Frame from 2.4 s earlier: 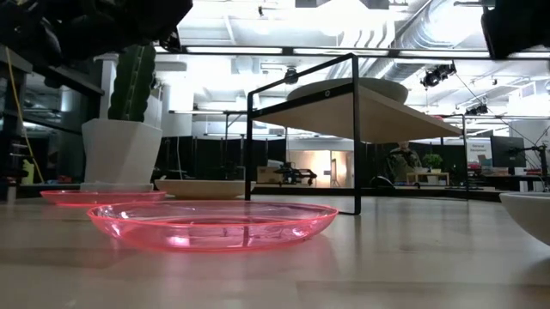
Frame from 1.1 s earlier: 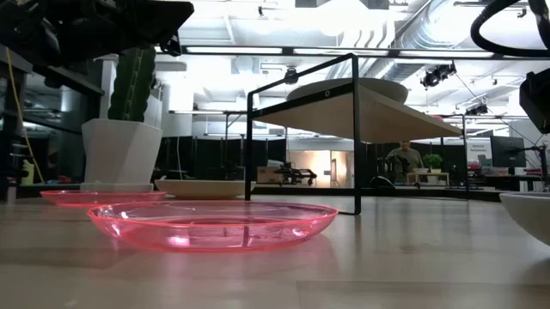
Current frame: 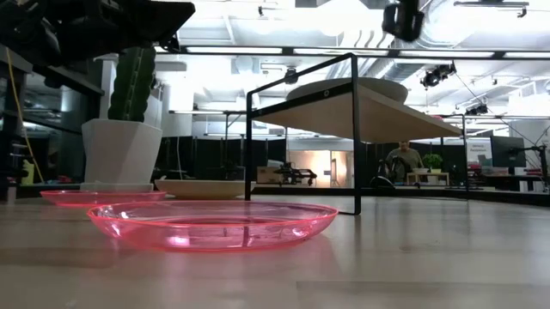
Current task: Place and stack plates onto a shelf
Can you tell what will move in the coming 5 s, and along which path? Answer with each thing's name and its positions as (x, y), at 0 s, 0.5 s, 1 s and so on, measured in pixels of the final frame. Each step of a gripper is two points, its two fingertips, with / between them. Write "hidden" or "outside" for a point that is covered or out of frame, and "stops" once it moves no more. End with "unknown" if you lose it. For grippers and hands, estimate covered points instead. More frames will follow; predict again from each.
white plate: hidden hidden hidden (355, 82) (351, 84) (348, 86) stops
robot's left gripper: (194, 7)/(194, 7) (195, 9)/(195, 9) (195, 8)/(195, 8) (195, 8)/(195, 8) (200, 16)/(200, 16) (202, 30)/(202, 30) (203, 32)/(203, 32) (203, 32)/(203, 32) (203, 32)/(203, 32) (202, 32)/(202, 32) (190, 37)/(190, 37)
robot's right gripper: outside (378, 59)/(378, 59) (390, 78)/(390, 78) (387, 78)/(393, 82) (381, 58)/(390, 65) (393, 22)/(400, 27) (420, 70)/(429, 79) (411, 84)/(413, 85) (397, 86)/(397, 86) (392, 50)/(392, 50) (390, 36)/(390, 36)

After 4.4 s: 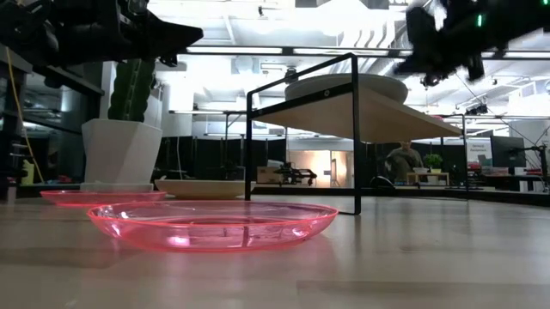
translucent pink plate: (103, 198) (103, 198) (103, 198) (103, 198) (103, 198) (122, 174) (170, 115) (218, 55) (271, 39) (328, 52) (384, 66)
robot's left gripper: (203, 33)/(203, 33) (192, 36)/(192, 36) (186, 50)/(182, 48) (156, 117)/(148, 110) (124, 185)/(114, 188) (113, 202)/(107, 206) (114, 152)/(114, 152) (194, 29)/(194, 29) (275, 27)/(275, 27) (334, 56)/(334, 56) (381, 59)/(381, 59)
robot's right gripper: (394, 71)/(394, 71) (389, 37)/(389, 37) (393, 32)/(393, 32) (393, 32)/(393, 32) (393, 34)/(393, 34) (393, 34)/(393, 34) (392, 34)/(392, 34) (388, 22)/(388, 22) (383, 3)/(383, 3) outside outside

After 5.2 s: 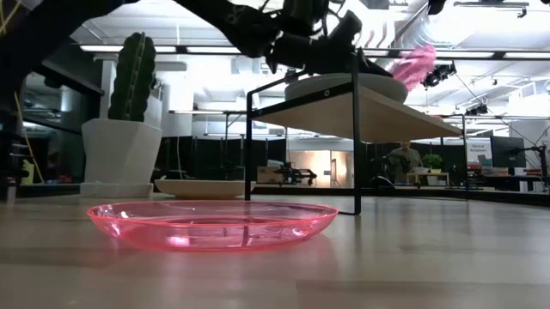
translucent pink plate: (407, 71) (404, 71) (405, 109) (409, 120) (409, 120) (409, 120) (409, 120) hidden hidden hidden hidden
robot's left gripper: (389, 74)/(389, 74) (389, 77)/(389, 77) (384, 78)/(386, 83) (364, 73)/(367, 79) outside outside outside outside outside outside outside
robot's right gripper: outside outside outside outside outside outside outside (356, 143)/(329, 154) (349, 211)/(318, 195) (341, 234)/(308, 212) (299, 210)/(298, 209)

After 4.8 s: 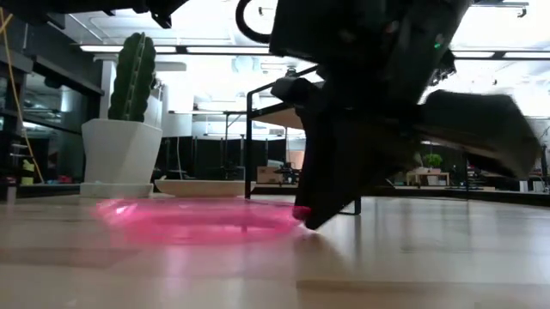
translucent pink plate: (202, 220) (243, 213) (243, 213) (243, 213) (243, 212) (218, 188) (187, 176) (163, 219) stops
robot's right gripper: (308, 221)/(303, 217) (284, 108)/(284, 108) (258, 125)/(256, 127) (229, 212)/(217, 195) (223, 224)/(223, 212) (234, 223)/(234, 222) (212, 88)/(212, 88) (239, 53)/(239, 53) (338, 179)/(338, 179) (274, 166)/(281, 178) (256, 186)/(282, 207)

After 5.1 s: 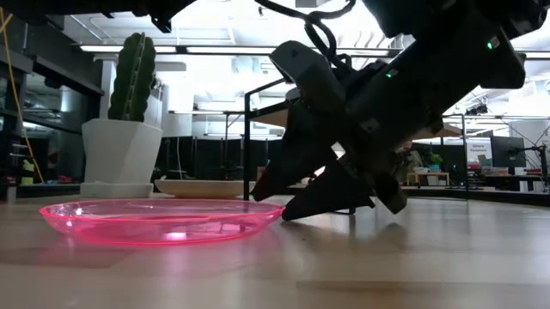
translucent pink plate: (162, 221) (162, 221) (133, 240) (175, 123) (217, 5) (276, 24) (336, 43) (410, 75) (414, 90) (400, 102) (400, 107)
robot's right gripper: (254, 196)/(280, 216) (259, 222)/(272, 230) (242, 190)/(242, 190) (220, 149)/(220, 149) (217, 25)/(217, 25) outside (351, 19)/(351, 19) (437, 45)/(437, 45) (434, 63)/(434, 63) (418, 81)/(418, 81) (417, 86)/(417, 86)

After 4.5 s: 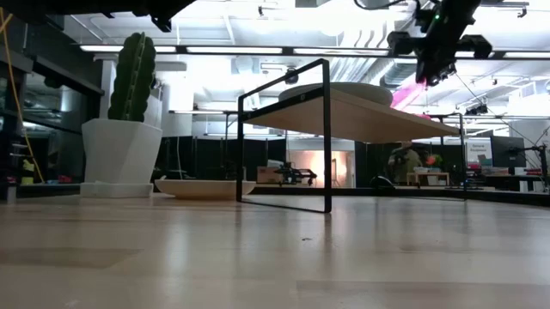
translucent pink plate: (400, 102) (400, 107) (400, 113) (400, 117) stops
robot's left gripper: outside outside outside outside (205, 4)/outside (216, 63)/(213, 57) (189, 148)/(183, 151) (222, 132)/(222, 133) (234, 129)/(234, 129) (239, 120)/(239, 120) (251, 109)/(251, 109)
robot's right gripper: (418, 81)/(418, 81) (417, 86)/(417, 86) (414, 87)/(421, 87) (428, 84)/(438, 83) (423, 71)/(432, 73) (394, 73)/(400, 79) (393, 73)/(399, 78) (392, 69)/(398, 74) (390, 61)/(396, 67) stops

